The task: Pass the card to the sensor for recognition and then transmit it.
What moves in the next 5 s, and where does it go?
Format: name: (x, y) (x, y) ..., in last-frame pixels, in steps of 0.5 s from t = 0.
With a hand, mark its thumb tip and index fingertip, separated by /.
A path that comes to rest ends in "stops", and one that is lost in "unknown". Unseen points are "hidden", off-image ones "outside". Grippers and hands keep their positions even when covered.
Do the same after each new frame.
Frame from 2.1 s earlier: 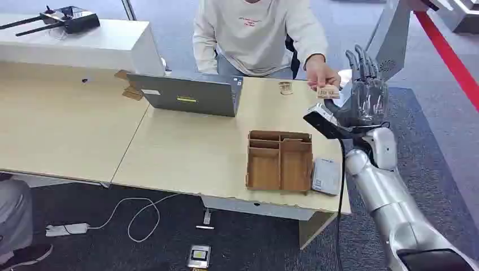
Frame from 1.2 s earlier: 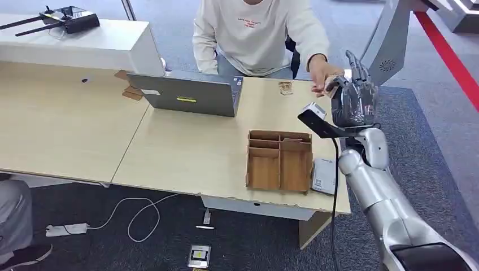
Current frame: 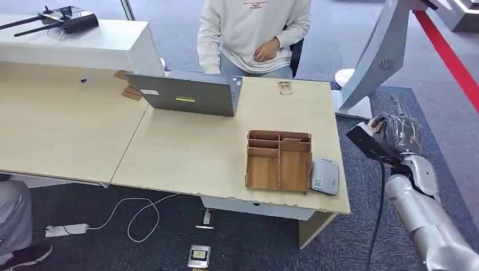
tan printed card: (376, 125) (373, 134) (372, 135) hidden hidden (357, 157) (344, 160) (331, 162) (336, 164) (345, 169) (349, 172)
right robot hand: (375, 130)/(372, 125) (375, 138)/(371, 134) (373, 146)/(370, 142) (371, 158)/(368, 154) (364, 159)/(360, 155) (357, 159)/(353, 155) (343, 161)/(339, 157) (329, 163)/(325, 160) (335, 166)/(331, 162) (344, 171)/(340, 166) (349, 173)/(345, 169)
human hand on the right: (256, 51)/(254, 58) (255, 49)/(253, 56) (256, 51)/(254, 58) (256, 51)/(254, 58) (256, 51)/(254, 58) (255, 51)/(254, 58) (255, 51)/(254, 58) (255, 51)/(254, 58) (255, 51)/(254, 58) (259, 49)/(257, 55) (264, 45)/(263, 51)

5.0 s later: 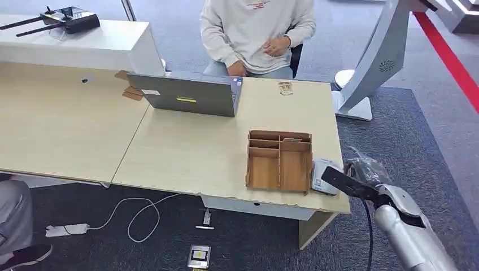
tan printed card: (349, 172) (356, 168) (352, 128) (331, 114) (311, 99) (290, 79) (285, 88) stops
right robot hand: (349, 173)/(345, 169) (356, 169)/(352, 165) (361, 129)/(360, 122) (339, 118)/(336, 110) (320, 110)/(317, 98) (317, 118)/(322, 85) (325, 116)/(331, 82) (315, 123)/(315, 90) (299, 131)/(299, 101) (290, 143)/(287, 112) (287, 150)/(284, 121)
human hand on the right: (264, 45)/(263, 51) (315, 76)/(316, 84) (326, 103)/(333, 118) (314, 104)/(322, 109) (303, 100)/(311, 98) (296, 72)/(298, 78) (284, 72)/(285, 77) (254, 55)/(254, 61) (253, 59)/(255, 64) stops

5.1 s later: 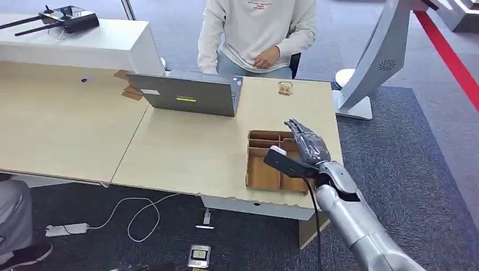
tan printed card: (293, 141) (293, 141) (293, 140) hidden hidden (293, 140) (292, 141) (292, 143) (293, 142) (296, 138) (307, 114)
right robot hand: (287, 151)/(284, 123) (287, 153)/(285, 127) (287, 151)/(284, 127) (287, 143)/(285, 114) (288, 135)/(286, 102) (287, 140)/(284, 109) (287, 142)/(284, 121) (287, 145)/(284, 133) (289, 144)/(286, 138) (294, 138)/(290, 132) (307, 114)/(302, 107)
human hand on the right: (254, 59)/(255, 66) (254, 59)/(255, 66) (254, 59)/(255, 66) (254, 59)/(255, 66) (254, 59)/(255, 66) (254, 59)/(255, 66) (254, 59)/(255, 66) (254, 59)/(255, 66) (254, 59)/(255, 66) (254, 59)/(255, 66) (264, 50)/(264, 56)

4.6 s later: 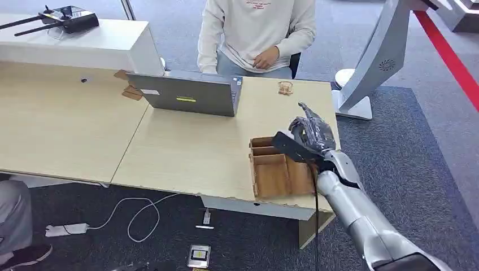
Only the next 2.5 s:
tan printed card: (296, 137) (310, 108) (309, 90) (290, 90) (287, 90) (286, 85)
right robot hand: (295, 137)/(290, 130) (310, 108)/(304, 101) (310, 90)/(304, 84) (291, 92)/(284, 85) (295, 98)/(295, 79) (332, 85)/(349, 55)
human hand on the right: (254, 59)/(255, 66) (267, 47)/(266, 54) (277, 56)/(278, 60) (283, 87)/(288, 89) (283, 85)/(288, 89) (288, 78)/(291, 82)

